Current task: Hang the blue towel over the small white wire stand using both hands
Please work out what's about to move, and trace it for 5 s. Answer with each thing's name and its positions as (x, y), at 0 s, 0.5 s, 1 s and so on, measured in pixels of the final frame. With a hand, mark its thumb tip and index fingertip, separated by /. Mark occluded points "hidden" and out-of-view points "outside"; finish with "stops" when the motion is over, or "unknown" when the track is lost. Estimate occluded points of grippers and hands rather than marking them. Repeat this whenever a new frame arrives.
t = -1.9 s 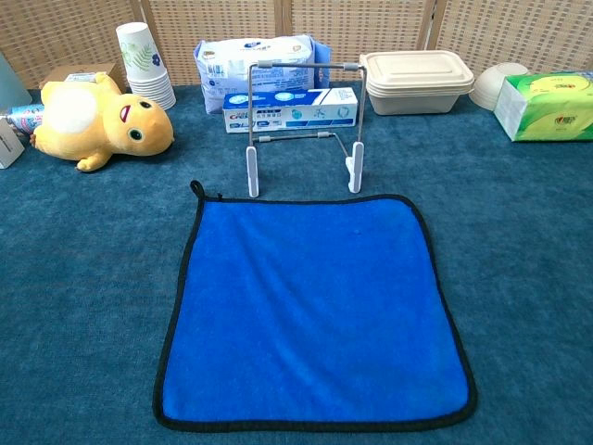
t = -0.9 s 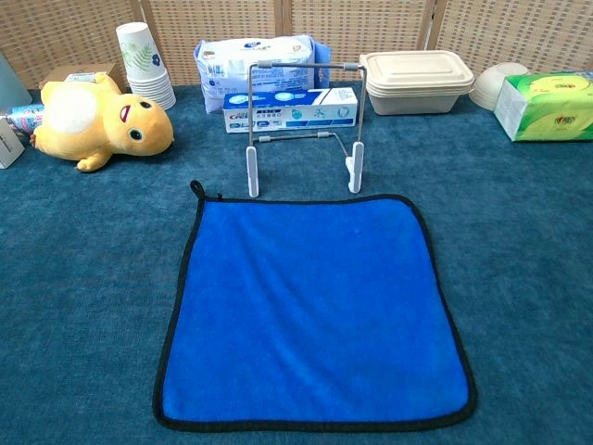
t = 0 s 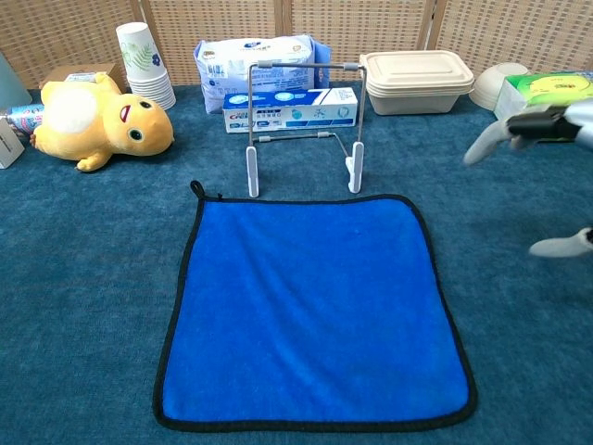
blue towel with black trim: (313, 313) (313, 313) (313, 313) (313, 313) (313, 313) (313, 313) (313, 313) (311, 313) (308, 313) (297, 313) (293, 313)
right robot hand: (531, 249)/(467, 162) (443, 309)/(371, 235) (429, 295)/(359, 232) (430, 279)/(362, 223) (439, 270)/(371, 218) (450, 272)/(383, 221) (445, 279)/(377, 229) (431, 283)/(359, 235) (410, 277)/(337, 231) (381, 261)/(327, 232) (370, 259)/(350, 254)

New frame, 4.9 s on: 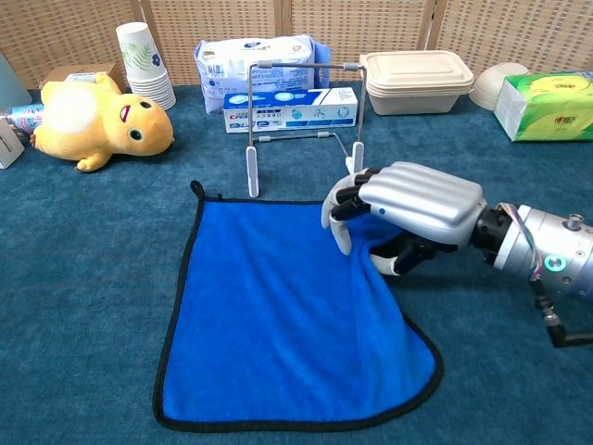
left robot hand: outside outside outside (53, 266)/(104, 220) (107, 279)/(157, 238) (141, 287)/(197, 242) (161, 292)/(219, 245) (175, 293)/(230, 248) (185, 291)/(237, 247) (199, 285)/(246, 249) (213, 276)/(250, 256)
right robot hand: (370, 258)/(347, 253) (372, 263)/(359, 256) (376, 264)/(363, 256) (378, 264)/(366, 256) (380, 263)/(368, 255) (382, 263)/(371, 254) (384, 262)/(373, 253) (385, 261)/(374, 252) (386, 259)/(375, 250) (387, 256)/(376, 247) (389, 253)/(379, 244)

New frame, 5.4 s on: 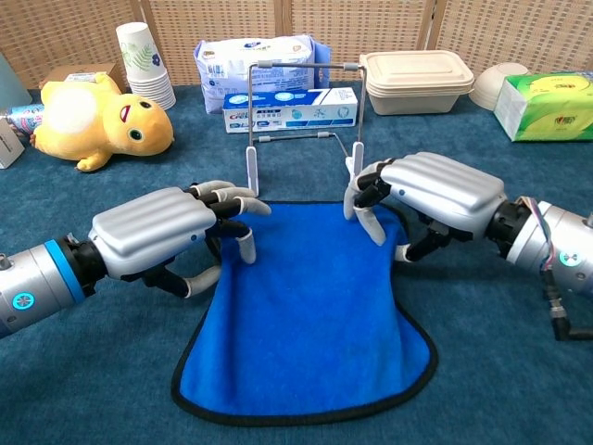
blue towel with black trim: (305, 311) (306, 303) (297, 241) (280, 130) (266, 44) (272, 10) (280, 4) (288, 19) (279, 52) (278, 68) (280, 70)
left robot hand: (223, 269)/(250, 261) (215, 251)/(226, 255) (182, 178)/(198, 181) (151, 96)/(173, 98) outside outside outside outside outside (183, 2)/(195, 0) (186, 2)/(197, 0)
right robot hand: (391, 252)/(382, 243) (404, 240)/(405, 229) (416, 178)/(420, 162) (429, 113)/(434, 95) outside outside outside outside (372, 9)/(374, 0) (375, 22)/(378, 4) (378, 24)/(381, 6)

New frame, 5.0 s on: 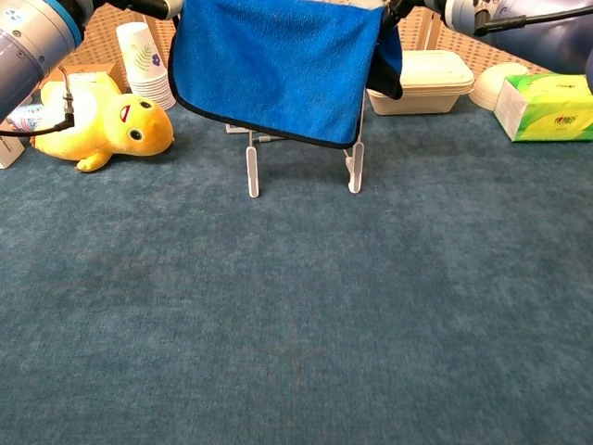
blue towel with black trim: (280, 70) (294, 67) (302, 66) (304, 69) (302, 72) (299, 79) (294, 88) (294, 103) (307, 114) (312, 112) (308, 116)
left robot hand: (186, 2)/(197, 0) (203, 4)/(213, 0) (208, 5)/(218, 0) (209, 9)/(218, 1) (206, 12)/(215, 4) (203, 16)/(212, 7) (198, 21)/(207, 12) (190, 39)/(203, 10) (179, 69)/(198, 2) (155, 59)/(169, 1) (62, 50)/(69, 0)
right robot hand: (378, 24)/(381, 6) (393, 23)/(397, 5) (401, 22)/(405, 3) (402, 24)/(406, 5) (399, 28)/(404, 9) (396, 40)/(400, 19) (395, 62)/(380, 20) (400, 80)/(356, 10) (409, 74)/(361, 3) (421, 64)/(384, 0) (478, 42)/(445, 0)

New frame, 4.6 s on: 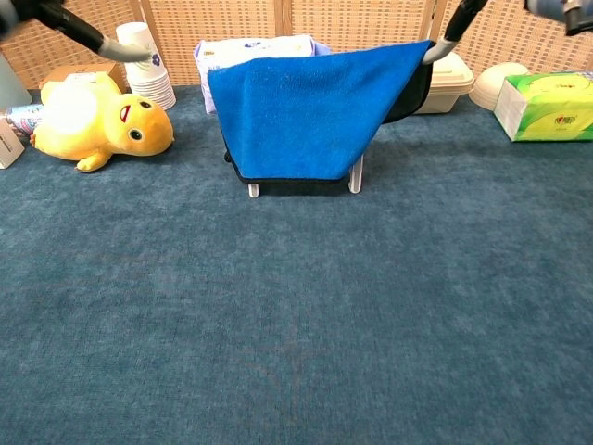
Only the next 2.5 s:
left robot hand: (150, 56)/(162, 0) (40, 48)/(46, 0) outside outside outside outside
right robot hand: (423, 61)/(389, 0) (491, 37)/(459, 0) outside outside outside outside

